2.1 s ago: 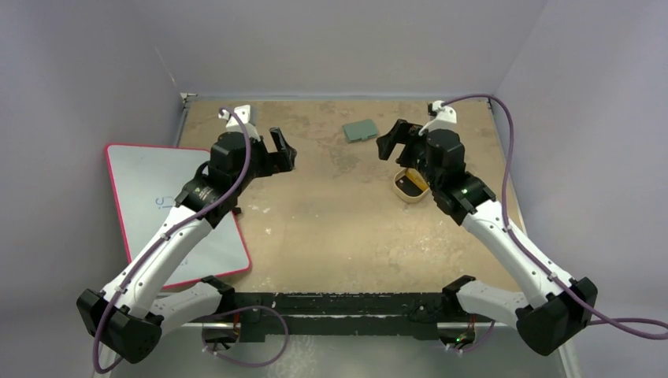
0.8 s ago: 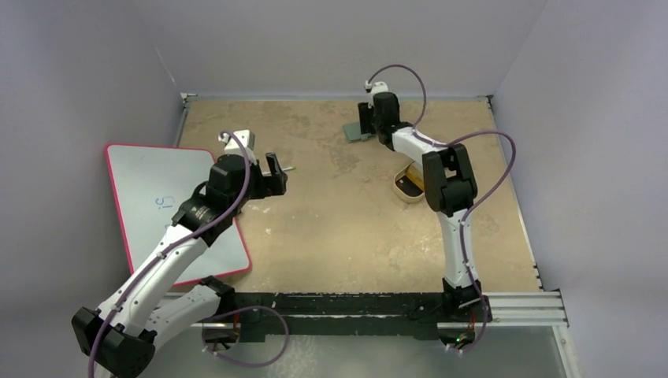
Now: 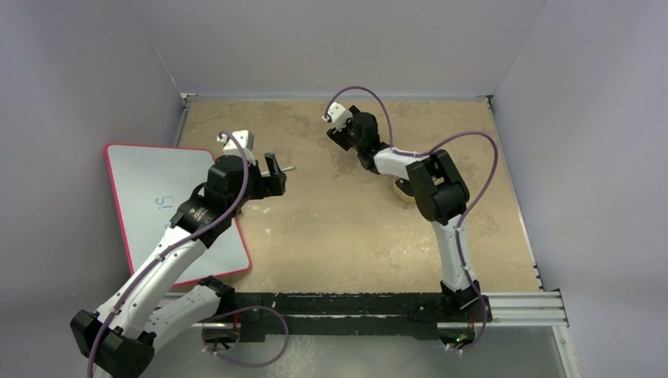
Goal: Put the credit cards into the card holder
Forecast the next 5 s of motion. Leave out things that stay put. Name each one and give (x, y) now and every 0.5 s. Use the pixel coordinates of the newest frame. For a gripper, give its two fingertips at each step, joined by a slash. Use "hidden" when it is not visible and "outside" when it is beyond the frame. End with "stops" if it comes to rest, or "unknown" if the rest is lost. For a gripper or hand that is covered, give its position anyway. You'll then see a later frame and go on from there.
green card holder: hidden (366, 128) hidden hidden (323, 220) (316, 218) (316, 218) (318, 218) (333, 215) (341, 214) (341, 214)
robot's left gripper: (254, 177)/(285, 175) (253, 177)/(284, 175) (252, 177)/(283, 175) (252, 179)/(281, 178) (254, 180)/(282, 179) (260, 185)/(285, 184) (285, 197)/(300, 194) (301, 216)/(316, 214) (332, 223)/(340, 221) (294, 183)/(311, 180) (264, 175)/(283, 171)
robot's right gripper: (343, 133)/(356, 118) (349, 138)/(359, 127) (356, 137)/(356, 137) (347, 148)/(347, 148) (333, 198)/(333, 198) (337, 175)/(341, 174) (347, 186)/(355, 186) (356, 187)/(363, 187) (360, 193)/(367, 194) (341, 203)/(348, 203) (336, 206)/(345, 205)

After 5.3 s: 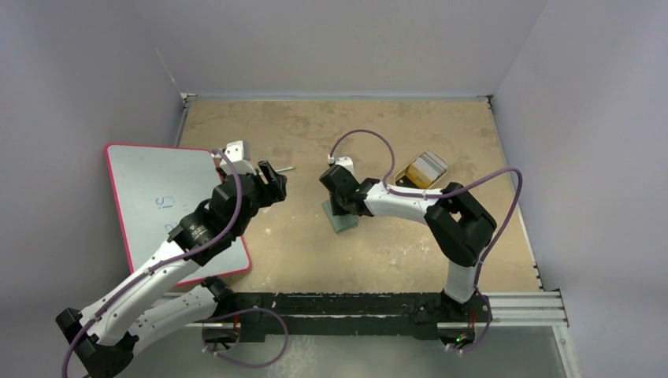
green card holder: (340, 214) (341, 217) (341, 221) (340, 217) (343, 222) (344, 223) (343, 223) (342, 223) (342, 228) stops
robot's left gripper: (264, 180)/(284, 177) (267, 184)/(287, 181) (285, 202)/(302, 201) (313, 210)/(329, 208) (325, 212)/(326, 211) (317, 215)/(325, 213) (299, 200)/(308, 198) (297, 201)/(307, 198) (298, 207)/(308, 204) (314, 221)/(325, 218) (311, 216)/(322, 212)
robot's right gripper: (338, 208)/(344, 206) (342, 208)/(342, 208) (343, 213)/(343, 213) (343, 206)/(343, 206) (346, 205)/(346, 205) (345, 212)/(349, 212) (341, 216)/(350, 215) (344, 217)/(344, 217) (342, 221)/(342, 221) (350, 225)/(350, 225) (342, 214)/(348, 213)

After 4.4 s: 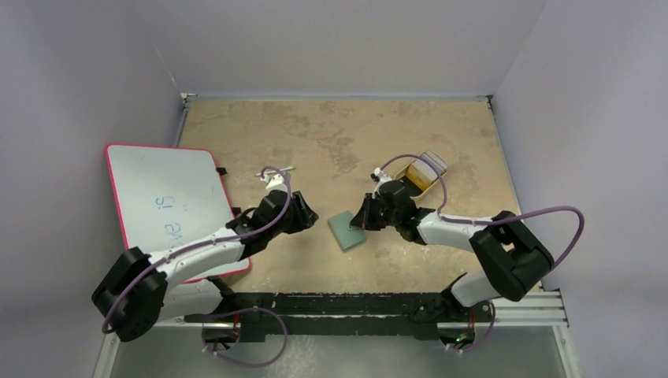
robot's right gripper: (351, 222)/(351, 222) (348, 215)/(351, 215) (339, 224)/(352, 221) (344, 225)/(351, 224) (350, 231)/(360, 229) (353, 231)/(364, 229) (356, 233)/(368, 231) (362, 232)/(365, 232) (362, 229)/(362, 229) (352, 216)/(352, 216) (344, 210)/(344, 210)

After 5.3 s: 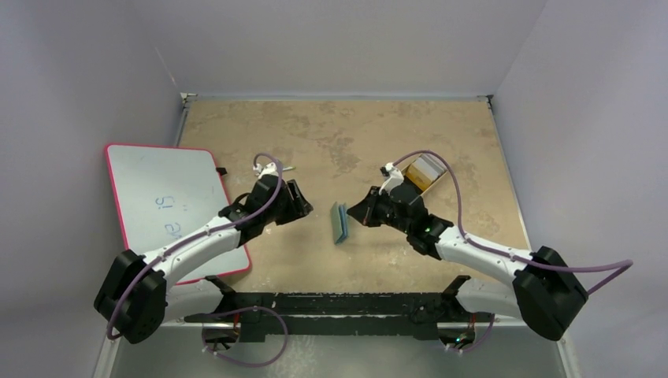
green card holder: (340, 222) (342, 221) (348, 219) (353, 218) (356, 218) (358, 218) (359, 218) (357, 216) (349, 210) (345, 218) (344, 218)
robot's left gripper: (298, 212)/(311, 207) (296, 215)/(309, 210) (314, 214)/(326, 209) (323, 217)/(335, 212) (332, 218)/(344, 214) (332, 216)/(341, 213) (336, 213)/(345, 210) (342, 214)/(343, 213) (333, 204)/(334, 203) (328, 213)/(329, 213) (326, 214)/(327, 213)
robot's right gripper: (349, 210)/(349, 210) (352, 209)/(352, 209) (373, 215)/(373, 215) (381, 220)/(381, 220) (383, 222)/(383, 222) (388, 227)/(388, 227) (389, 227)/(389, 227) (387, 225)/(389, 225) (359, 197)/(370, 198) (335, 202)/(339, 202) (337, 210)/(340, 210)

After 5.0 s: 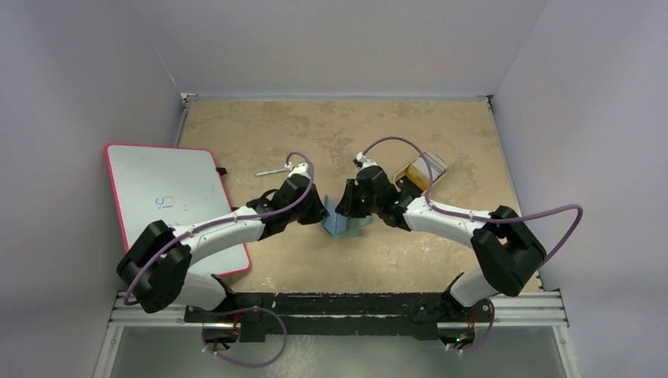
green card holder: (344, 218) (342, 224) (342, 227) (343, 227) (344, 227) (344, 227) (341, 226) (336, 226) stops
robot's left gripper: (327, 213)/(327, 213) (316, 221)/(320, 220) (318, 218)/(321, 217) (317, 217)/(324, 215) (320, 219)/(328, 218) (319, 218)/(330, 216) (319, 221)/(328, 219) (320, 220)/(320, 220) (315, 219)/(316, 219) stops
robot's right gripper: (337, 209)/(340, 209) (350, 224)/(352, 224) (350, 222)/(352, 222) (347, 218)/(348, 218) (337, 216)/(339, 216) (334, 216)/(335, 216) (334, 216)/(335, 216) (340, 221)/(342, 221) (345, 222)/(348, 221) (364, 163)/(368, 162) (401, 166)/(413, 162)

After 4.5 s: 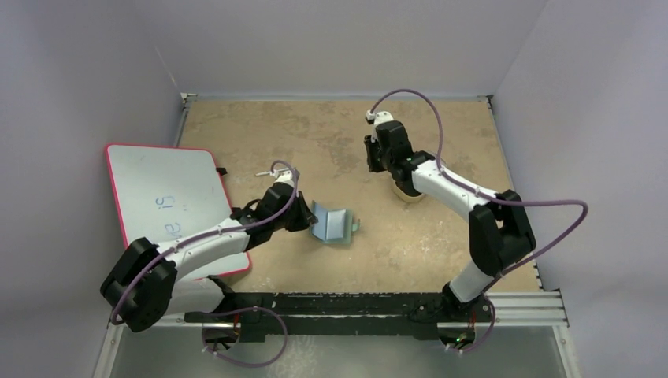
robot's right gripper: (368, 161)/(373, 160) (403, 165)/(416, 161) (413, 167)/(426, 162) (415, 175)/(429, 168) (423, 173)/(430, 169) (427, 168)/(431, 167) (423, 170)/(429, 167) (420, 174)/(434, 168) (427, 172)/(434, 169) (430, 170)/(433, 169) (428, 169)/(428, 169)

